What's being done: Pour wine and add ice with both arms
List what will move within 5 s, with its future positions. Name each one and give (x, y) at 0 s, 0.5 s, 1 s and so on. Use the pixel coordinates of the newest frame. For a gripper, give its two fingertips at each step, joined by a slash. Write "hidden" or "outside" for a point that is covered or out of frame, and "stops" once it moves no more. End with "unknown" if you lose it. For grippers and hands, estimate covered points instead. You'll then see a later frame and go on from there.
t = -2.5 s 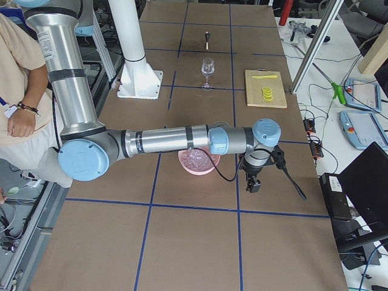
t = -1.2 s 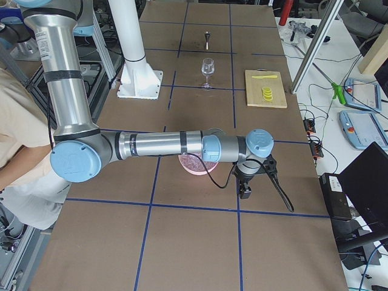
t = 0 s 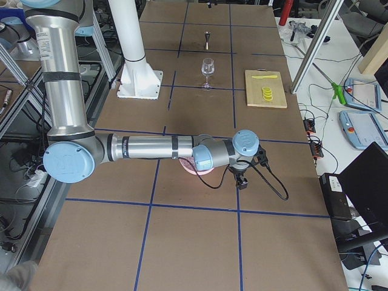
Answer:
robot's left gripper: (214, 5)/(209, 8) (208, 15)/(203, 18) (204, 26)/(200, 29) (204, 30)/(200, 33) (203, 32)/(200, 36) (206, 34)/(203, 39) (208, 35)/(206, 41) (208, 37)/(206, 43) stops

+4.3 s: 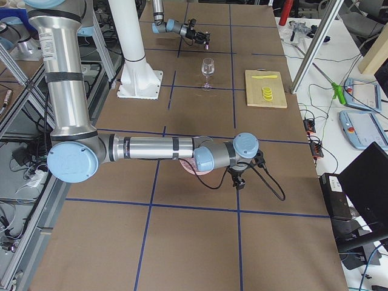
steel jigger: (207, 41) (207, 41) (206, 40) (206, 40) (206, 40) (206, 44) (206, 48) (206, 48) (208, 47) (208, 49) (208, 51)
robot's left gripper: (208, 40)/(207, 43) (207, 41)/(207, 43) (207, 39)/(207, 40) (206, 39)/(205, 40) (208, 41)/(206, 42) (208, 44)/(207, 46) (208, 49)/(207, 51) (209, 52)/(207, 54) (210, 51)/(208, 53) (211, 52)/(208, 54) (211, 54)/(209, 57)

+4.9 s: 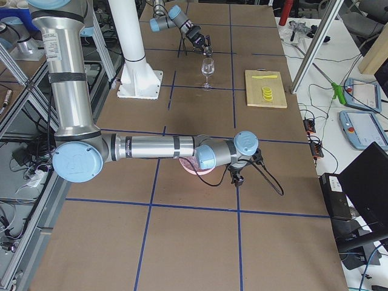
steel jigger: (208, 50) (209, 51) (209, 52) (210, 52) (212, 51) (212, 51) (213, 49) (213, 45) (214, 42) (213, 39) (211, 36)
robot's left gripper: (211, 54)/(209, 57) (211, 55)/(209, 57) (212, 54)/(209, 56) (213, 53)/(210, 55) (215, 51)/(213, 53) (215, 51)/(213, 53) (216, 50)/(213, 51) (216, 45)/(213, 47) (215, 44)/(213, 46) (213, 41)/(211, 44) (211, 37)/(210, 39)

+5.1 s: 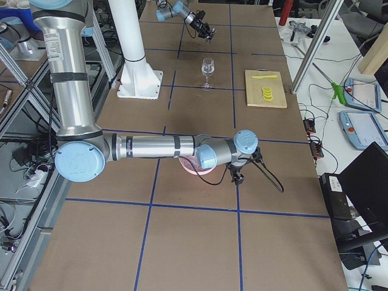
steel jigger: (211, 35) (206, 37) (206, 34) (207, 31) (206, 32) (205, 33) (204, 34) stops
robot's left gripper: (211, 37)/(210, 39) (206, 39)/(206, 40) (207, 34)/(207, 36) (208, 32)/(208, 33) (208, 31)/(208, 33) (205, 34)/(205, 35) (204, 35)/(204, 36) (203, 35)/(203, 37) stops

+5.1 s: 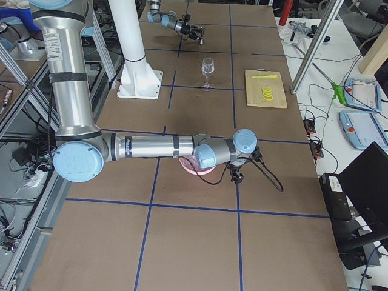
clear ice cube: hidden hidden hidden hidden hidden (201, 162) (201, 162) (201, 162) (201, 162) (202, 156) (206, 141)
robot's left gripper: (202, 33)/(201, 39) (201, 33)/(199, 39) (198, 35)/(195, 40) (193, 34)/(189, 39) (191, 31)/(186, 36) (193, 26)/(187, 30) (203, 19)/(197, 23) (214, 14)/(210, 18) stops
robot's right gripper: (224, 162)/(232, 179) (223, 163)/(232, 179) (224, 162)/(232, 179) (224, 162)/(232, 179) (225, 160)/(233, 176) (225, 147)/(232, 164) (217, 138)/(222, 154) (206, 144)/(209, 160) (200, 146)/(201, 162) (198, 151)/(198, 159) (195, 152)/(195, 156)

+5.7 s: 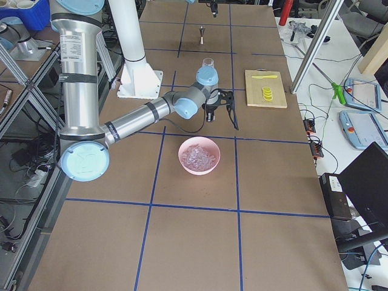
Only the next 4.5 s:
clear ice cube: (210, 121) (209, 96) (208, 71) (208, 61) (208, 66) (208, 70) stops
robot's left gripper: (215, 14)/(214, 17) (215, 14)/(214, 17) (215, 14)/(214, 17) (215, 13)/(214, 17) (215, 13)/(213, 16) (215, 13)/(213, 16) (215, 13)/(212, 17) (223, 2)/(219, 8) outside outside
robot's right gripper: (212, 113)/(211, 117) (211, 74)/(210, 78) (209, 55)/(208, 59) (209, 52)/(207, 57) (211, 52)/(205, 64) (216, 74)/(210, 87) (226, 106)/(223, 120) (238, 140)/(239, 157) (238, 163)/(242, 182) (235, 166)/(239, 185)

